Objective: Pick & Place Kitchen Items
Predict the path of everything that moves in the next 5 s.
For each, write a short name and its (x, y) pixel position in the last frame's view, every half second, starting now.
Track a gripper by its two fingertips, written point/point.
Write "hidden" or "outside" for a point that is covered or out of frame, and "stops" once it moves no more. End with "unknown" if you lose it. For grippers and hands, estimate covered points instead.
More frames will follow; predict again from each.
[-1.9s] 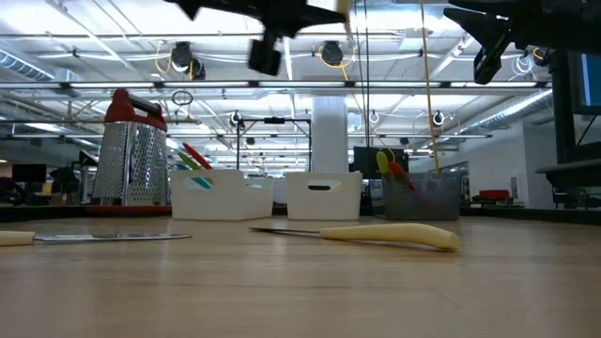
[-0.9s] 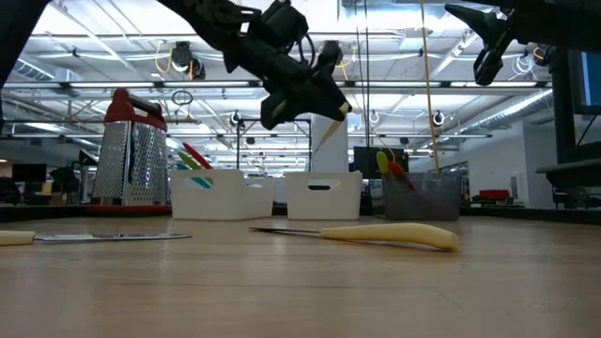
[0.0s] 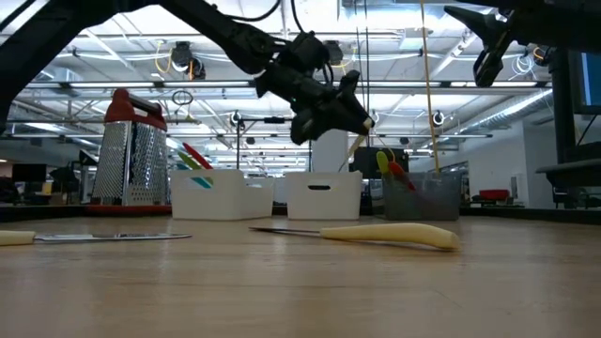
cream-handled knife: (355, 146) (345, 166) (337, 182) stops
robot's left gripper: (371, 129)/(374, 126) (349, 147)/(352, 144) (336, 157)/(348, 148) (361, 92)/(373, 72) (272, 43)/(301, 11) (142, 64)/(154, 44) (88, 89)/(78, 69) outside outside outside outside
robot's right gripper: outside/(445, 8) outside/(445, 8) outside/(445, 6) outside/(445, 7) outside/(445, 9) (447, 6)/(443, 15) (443, 38)/(440, 46) (450, 58)/(448, 65) stops

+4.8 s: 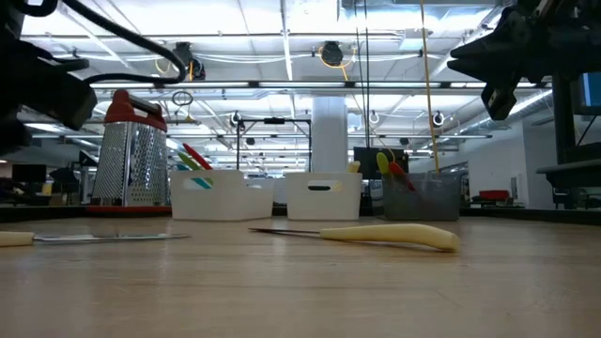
cream-handled knife: (75, 238) (71, 239) (72, 238) (73, 236) (75, 171) (188, 28) (304, 9) (300, 15) (338, 17) (339, 80) (339, 144)
robot's left gripper: outside outside outside outside outside (156, 32)/(159, 16) outside outside (354, 0)/outside (368, 68)/(371, 63) (350, 137)/(352, 133)
robot's right gripper: (450, 55)/(448, 63) (449, 53)/(447, 61) (447, 53)/(445, 61) (447, 52)/(445, 60) (447, 52)/(445, 60) (447, 52)/(445, 60) (447, 52)/(445, 60) (447, 51)/(445, 58) (447, 37)/(445, 45) (447, 37)/(445, 45) (450, 33)/(447, 42)

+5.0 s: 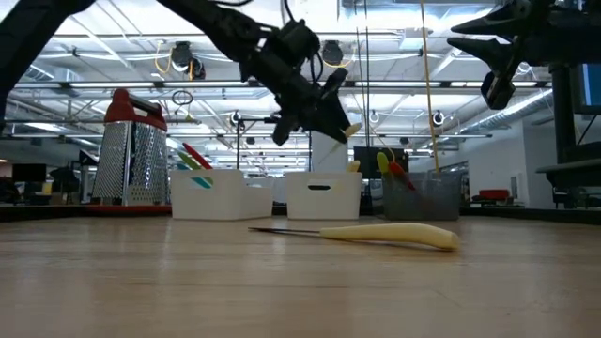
cream-handled knife: (339, 144) (332, 161) (325, 179) (325, 187) stops
robot's left gripper: (350, 137)/(352, 133) (336, 156)/(339, 153) (335, 171)/(340, 166) (339, 167)/(351, 153) (362, 101)/(373, 77) (366, 59)/(385, 30) (376, 23)/outside outside outside outside (401, 95)/(437, 74)
robot's right gripper: (450, 33)/(447, 42) (450, 33)/(447, 42) (450, 33)/(447, 42) (450, 33)/(447, 42) (450, 33)/(447, 42) (450, 33)/(447, 42) (450, 34)/(447, 42) (450, 34)/(447, 42) (450, 34)/(447, 43) (450, 48)/(447, 56) (450, 49)/(447, 57)

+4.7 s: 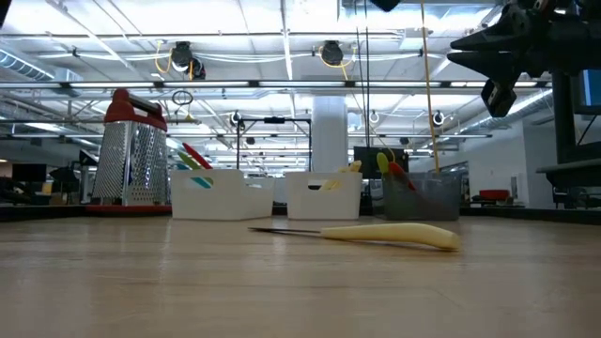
cream-handled knife: (359, 235) (359, 235) (359, 235) (359, 235) (359, 235) (359, 235) (351, 234) (332, 234) (327, 234) (327, 234) (334, 233)
robot's left gripper: (388, 8)/outside (375, 141)/(413, 126) (346, 162)/(382, 155) (380, 220)/(411, 205) (447, 326)/(469, 312) (466, 320)/(470, 317) (458, 310)/(489, 281) (360, 259)/(404, 245) (314, 252)/(366, 246) (280, 244)/(332, 245) (333, 285)/(344, 284)

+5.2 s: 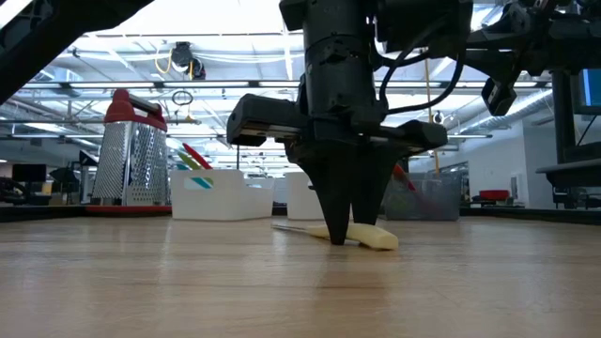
cream-handled knife: (339, 233) (346, 205) (376, 109) (362, 91) (331, 123) (322, 153) (322, 161) (321, 168) (319, 182) stops
robot's left gripper: (337, 274)/(348, 273) (333, 210)/(343, 209) (390, 87)/(398, 84) (374, 89)/(378, 86) (333, 117)/(337, 115) (328, 149)/(332, 147) (334, 151)/(338, 149) (328, 156)/(339, 150) (338, 127)/(353, 113) (329, 13)/outside outside
robot's right gripper: (450, 47)/(448, 55) (450, 46)/(447, 55) (450, 47)/(447, 55) (450, 45)/(447, 53) (441, 49)/(441, 56) (441, 49)/(441, 56) (441, 49)/(441, 56) (441, 49)/(441, 56) (441, 49)/(441, 56) (442, 56)/(441, 63) (443, 60)/(442, 67)

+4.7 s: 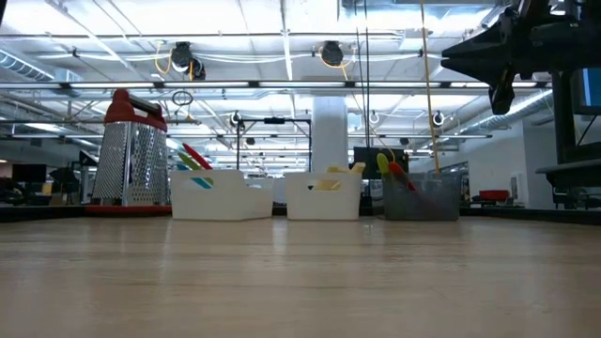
robot's left gripper: outside outside outside (146, 30)/(133, 0) (158, 66)/(149, 42) (157, 82)/(151, 63) (151, 96)/(147, 78) stops
robot's right gripper: (442, 57)/(441, 64) (442, 60)/(442, 67) (443, 60)/(442, 66) (453, 54)/(452, 60) (469, 71)/(467, 77) (473, 70)/(471, 75) (472, 85)/(471, 90) stops

